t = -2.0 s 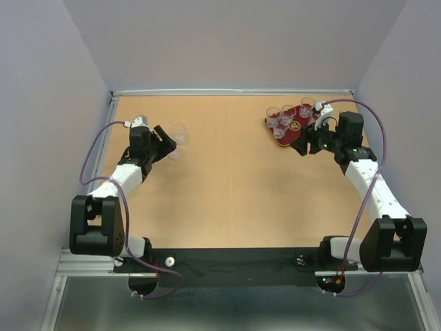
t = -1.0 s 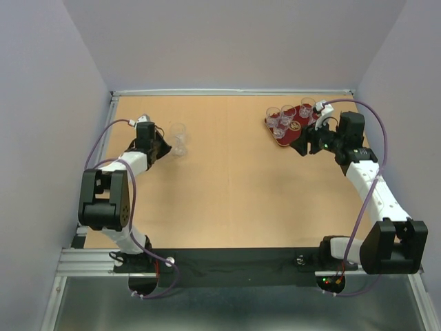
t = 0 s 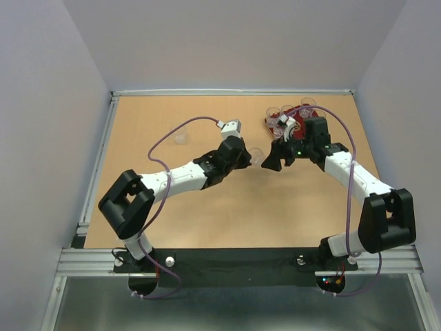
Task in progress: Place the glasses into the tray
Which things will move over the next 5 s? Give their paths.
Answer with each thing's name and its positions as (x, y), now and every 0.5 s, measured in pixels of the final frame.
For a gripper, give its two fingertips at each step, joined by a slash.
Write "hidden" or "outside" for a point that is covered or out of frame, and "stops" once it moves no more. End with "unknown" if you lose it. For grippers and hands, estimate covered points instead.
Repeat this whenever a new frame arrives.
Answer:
clear glass: (256, 157) (265, 160) hidden hidden (265, 165) (264, 166) (269, 164) (287, 156) (300, 145) (301, 123) (302, 115)
robot's left gripper: (250, 155)/(250, 155) (256, 158)/(256, 158) (263, 160)/(263, 160) (262, 160)/(267, 160) (256, 160)/(269, 161) (243, 160)/(259, 162) (210, 151)/(231, 153) (172, 142)/(196, 145) (159, 149)/(184, 151) stops
robot's right gripper: (261, 165)/(270, 157) (263, 163)/(273, 155) (269, 159)/(276, 155) (272, 158)/(274, 156) (276, 154)/(276, 154) (273, 158)/(283, 154) (270, 164)/(279, 161) (279, 160)/(279, 160) (307, 140)/(307, 140) (310, 120)/(310, 120) (311, 114)/(311, 114)

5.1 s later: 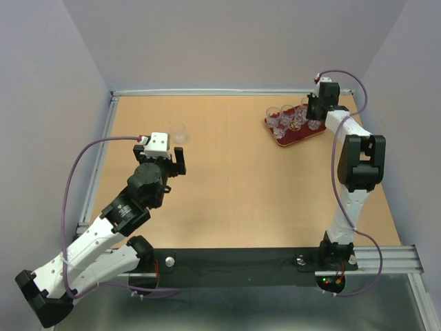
clear glass: (178, 133) (178, 133) (178, 133) (178, 133) (178, 133) (178, 133) (179, 134) (182, 134) (215, 150) (254, 157) (259, 157)
robot's left gripper: (155, 148)/(180, 150) (156, 148)/(180, 150) (157, 148)/(181, 150) (154, 147)/(180, 148) (157, 142)/(177, 137) (169, 135)/(183, 125) (168, 140)/(178, 134) (174, 135)/(174, 135) (205, 149)/(205, 149) (244, 154)/(245, 154) (249, 156)/(250, 156)
robot's right gripper: (311, 114)/(311, 114) (309, 115)/(313, 115) (309, 112)/(313, 112) (306, 105)/(310, 105) (295, 131)/(298, 129) (292, 135)/(295, 133) (292, 135)/(295, 133) (292, 135)/(295, 133) (280, 144)/(284, 140) (258, 156)/(265, 150) (258, 157)/(266, 152)

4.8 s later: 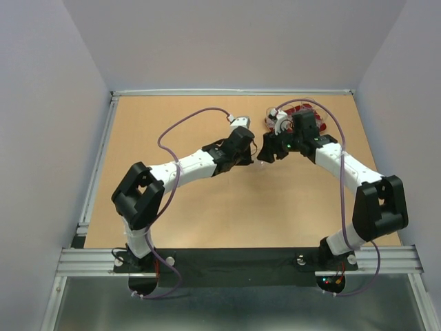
clear glass: (258, 158) (260, 157) (260, 157) (277, 148) (291, 138) (299, 129) (298, 125) (297, 127) stops
robot's left gripper: (249, 157)/(249, 157) (251, 154)/(252, 154) (250, 154)/(259, 155) (236, 148)/(256, 150) (174, 131)/(201, 134) (154, 146)/(181, 149) (150, 145)/(178, 146) (150, 145)/(177, 146) (147, 144)/(175, 146) (132, 141)/(159, 138) (125, 143)/(151, 136)
robot's right gripper: (257, 158)/(265, 152) (262, 154)/(263, 153) (264, 154)/(264, 154) (278, 147)/(278, 147) (304, 136)/(304, 136) (308, 133)/(308, 133) (306, 128)/(306, 128) (302, 128)/(307, 129) (303, 118)/(316, 121) (314, 113)/(339, 115) (351, 132)/(378, 143)

